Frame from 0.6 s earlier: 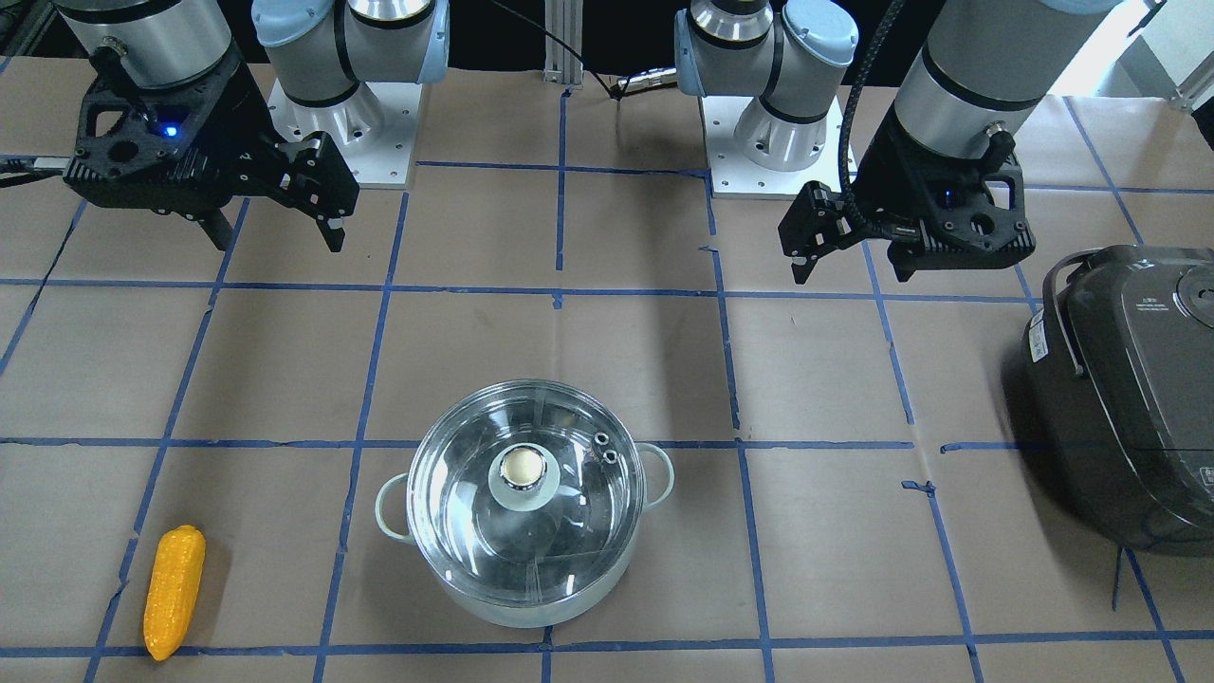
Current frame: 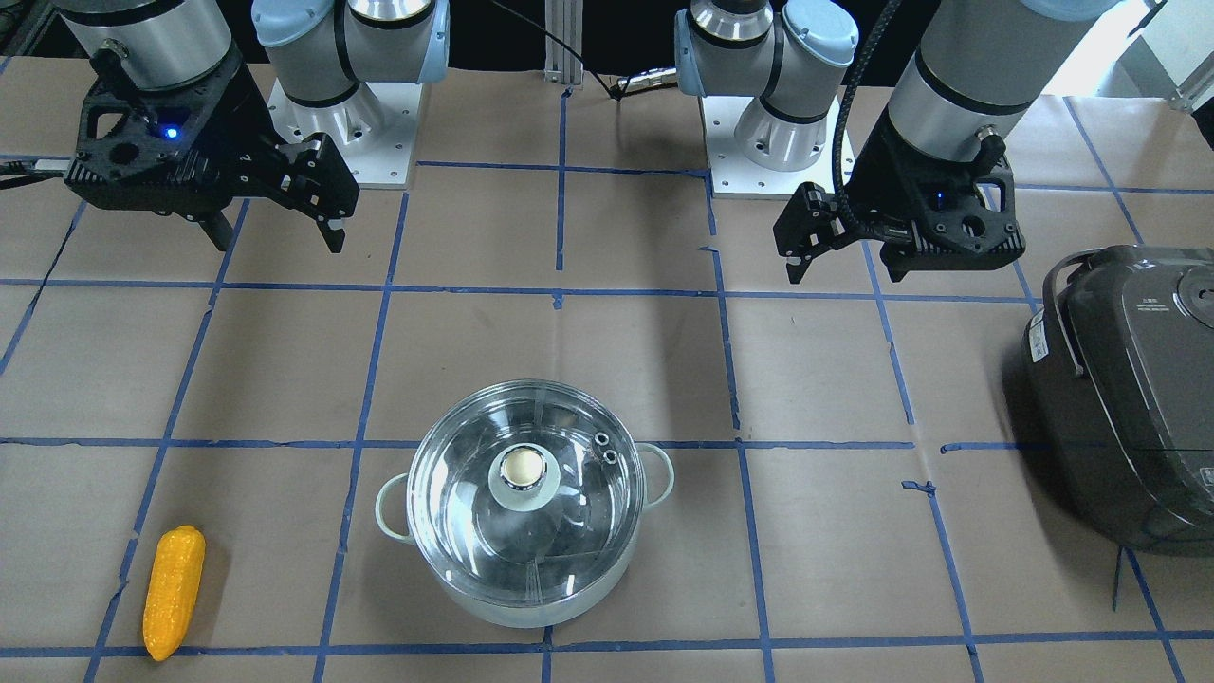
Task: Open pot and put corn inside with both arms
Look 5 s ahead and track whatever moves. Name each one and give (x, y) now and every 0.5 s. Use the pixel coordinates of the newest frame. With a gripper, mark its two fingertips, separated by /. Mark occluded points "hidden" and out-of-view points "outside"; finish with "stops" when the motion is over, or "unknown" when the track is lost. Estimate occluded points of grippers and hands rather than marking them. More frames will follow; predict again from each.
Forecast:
glass pot lid: (524, 488) (524, 488) (524, 488) (524, 488) (544, 491) (639, 507) (733, 524) (776, 541) (813, 558) (849, 575) (850, 575)
yellow corn cob: (174, 590) (174, 590) (174, 590) (174, 590) (174, 590) (174, 590) (174, 590) (176, 590) (177, 590) (178, 590) (307, 559)
robot's left gripper: (885, 276)/(794, 277) (863, 319)/(769, 323) (695, 409)/(600, 419) (581, 454)/(491, 467) (555, 454)/(471, 467) (539, 458)/(492, 464) (721, 482)/(671, 486) (913, 530)/(868, 532) (887, 564)/(847, 566) (892, 545)/(831, 548) (910, 473)/(827, 479)
robot's right gripper: (337, 245)/(236, 244) (337, 245)/(236, 244) (337, 245)/(236, 244) (338, 242)/(237, 241) (338, 240)/(238, 238) (333, 245)/(233, 243) (252, 365)/(156, 359) (196, 515)/(114, 512) (210, 574)/(140, 575) (217, 571)/(172, 572) (324, 509)/(287, 511)

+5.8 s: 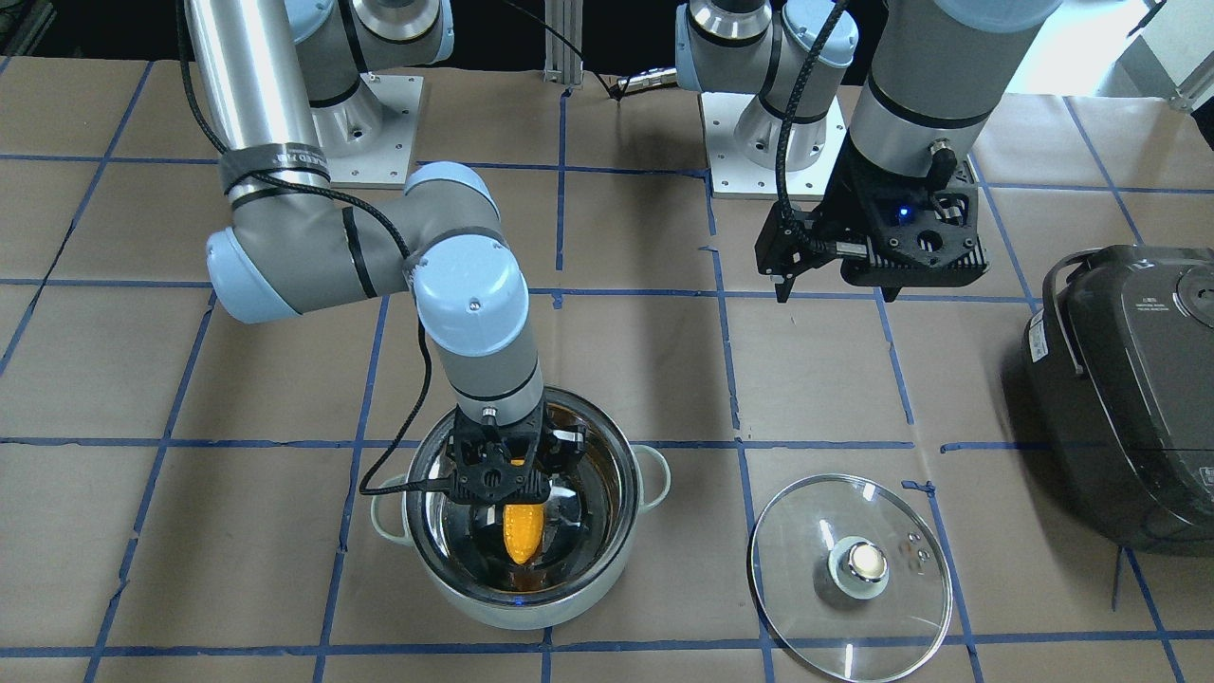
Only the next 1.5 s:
robot's left gripper: (880, 296)/(784, 296) (895, 280)/(798, 282) stops
robot's right gripper: (546, 480)/(513, 480) (558, 497)/(528, 497) (570, 488)/(499, 488) (488, 382)/(399, 377)

